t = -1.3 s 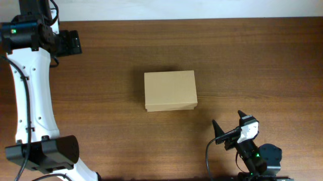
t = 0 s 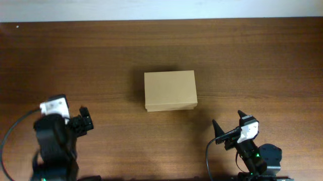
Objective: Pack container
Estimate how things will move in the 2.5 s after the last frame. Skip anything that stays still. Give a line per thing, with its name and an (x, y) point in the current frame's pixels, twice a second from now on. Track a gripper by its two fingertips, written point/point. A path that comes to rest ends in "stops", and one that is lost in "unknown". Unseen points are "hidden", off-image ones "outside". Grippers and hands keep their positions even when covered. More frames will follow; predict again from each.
robot's left gripper: (51, 117)/(82, 108) (63, 108)/(93, 103) (74, 114)/(102, 110) stops

